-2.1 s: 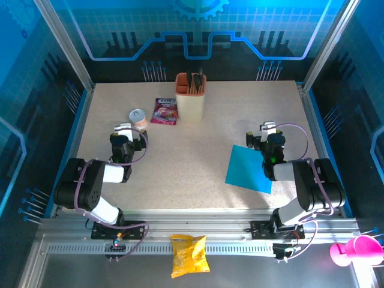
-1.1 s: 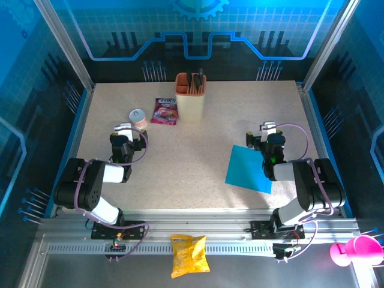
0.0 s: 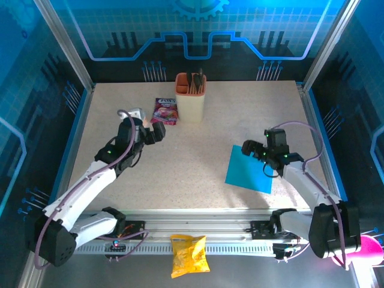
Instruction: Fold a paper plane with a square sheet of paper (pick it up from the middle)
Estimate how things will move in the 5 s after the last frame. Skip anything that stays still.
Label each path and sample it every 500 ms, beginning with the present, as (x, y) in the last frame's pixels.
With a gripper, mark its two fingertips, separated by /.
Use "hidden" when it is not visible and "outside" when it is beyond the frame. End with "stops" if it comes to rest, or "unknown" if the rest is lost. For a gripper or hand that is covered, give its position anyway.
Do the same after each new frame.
blue square paper sheet: (251, 168) (238, 166) (218, 163) (196, 165) (196, 165) (196, 165) (196, 165) (196, 165) (195, 165) stops
robot's left gripper: (138, 129)/(159, 125) (140, 149)/(162, 145) (139, 151)/(160, 146) (142, 155)/(163, 150) (170, 159)/(192, 157) (186, 157)/(207, 157) (185, 163)/(205, 165) (184, 164)/(205, 165) (184, 165)/(204, 167) (187, 164)/(202, 166) (185, 160)/(203, 161)
robot's right gripper: (246, 147)/(265, 153) (236, 166)/(255, 173) (203, 163)/(223, 167) (189, 155)/(208, 160) (223, 162)/(243, 167) (234, 167)/(253, 171) (232, 170)/(250, 173) stops

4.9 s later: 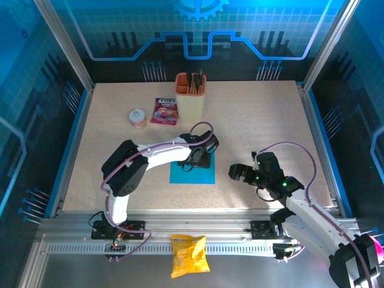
blue square paper sheet: (193, 164) (193, 164) (193, 164) (193, 164) (193, 163) (193, 163) (192, 164) (192, 164) (192, 164) (191, 164) (201, 158)
robot's left gripper: (185, 161)/(203, 163) (185, 158)/(205, 160) (184, 158)/(203, 160) (181, 163)/(200, 164) (182, 163)/(200, 164) (182, 163)/(200, 164) (186, 160)/(200, 160) (184, 162)/(199, 162) (184, 164)/(199, 164) (186, 164)/(197, 164) (194, 156)/(198, 156)

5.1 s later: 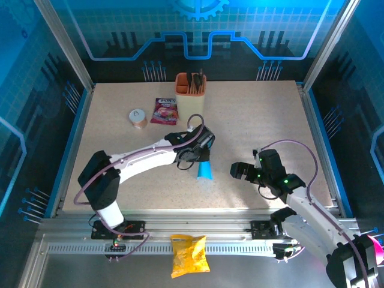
blue square paper sheet: (203, 157) (206, 162) (207, 165) (204, 163) (202, 163) (201, 162) (200, 164) stops
robot's left gripper: (200, 155)/(204, 155) (204, 166)/(209, 165) (191, 166)/(199, 163) (189, 164)/(200, 161) (185, 162)/(196, 160) (181, 161)/(194, 159) (181, 165)/(194, 163) (181, 167)/(193, 164) (184, 164)/(196, 162) (183, 167)/(195, 165) (184, 163)/(197, 164)
robot's right gripper: (233, 169)/(250, 173) (233, 167)/(250, 171) (226, 168)/(243, 173) (215, 160)/(228, 165) (209, 158)/(214, 161) (206, 159)/(206, 159) (204, 162)/(204, 162) (205, 162)/(205, 162) (204, 164)/(204, 164) (202, 163)/(207, 165) (210, 161)/(216, 164)

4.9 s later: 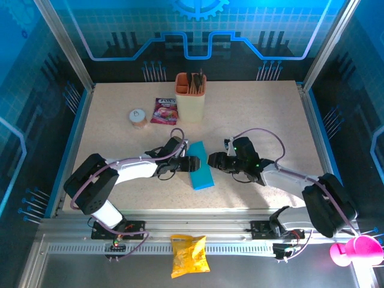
robot's left gripper: (184, 164)/(197, 164) (181, 165)/(194, 166) (183, 162)/(196, 163) (182, 164)/(195, 166) (182, 163)/(196, 166) (182, 163)/(195, 166) (181, 163)/(194, 167) (181, 163)/(194, 167) (184, 164)/(196, 170) (190, 163)/(202, 170) (186, 161)/(198, 166)
robot's right gripper: (208, 161)/(214, 163) (214, 164)/(217, 164) (215, 167)/(216, 167) (214, 168)/(215, 168) (214, 168)/(215, 168) (214, 167)/(215, 167) (212, 170)/(213, 171) (208, 167)/(209, 167) (219, 162)/(220, 162) stops

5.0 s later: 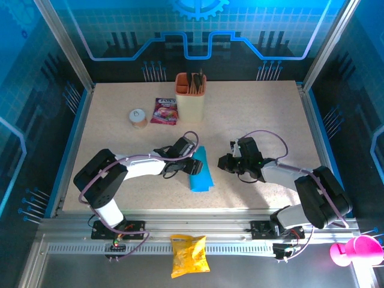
robot's left gripper: (186, 161)/(198, 166) (184, 162)/(197, 167) (185, 162)/(197, 167) (185, 163)/(196, 167) (184, 164)/(195, 169) (184, 163)/(195, 168) (184, 164)/(195, 169) (184, 164)/(195, 169) (180, 155)/(195, 160) (190, 163)/(193, 163) (192, 167)/(193, 168)
robot's right gripper: (218, 164)/(219, 164) (217, 166)/(218, 166) (213, 167)/(215, 167) (211, 167)/(212, 167) (210, 167)/(211, 167) (209, 167)/(210, 167) (204, 168)/(205, 168) (202, 171)/(203, 172) stops

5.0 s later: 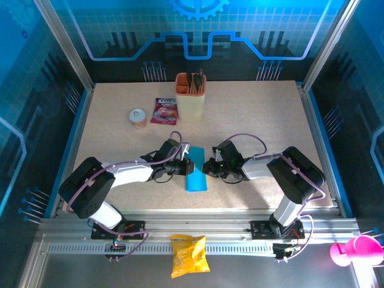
robot's left gripper: (192, 167)/(193, 167) (189, 170)/(190, 170) (190, 159)/(191, 159) (187, 163)/(187, 163) (188, 150)/(188, 150) (185, 155)/(185, 155) (186, 148)/(186, 148) (184, 152)/(184, 152) (194, 159)/(194, 159) (193, 177)/(193, 177) (186, 185)/(187, 185)

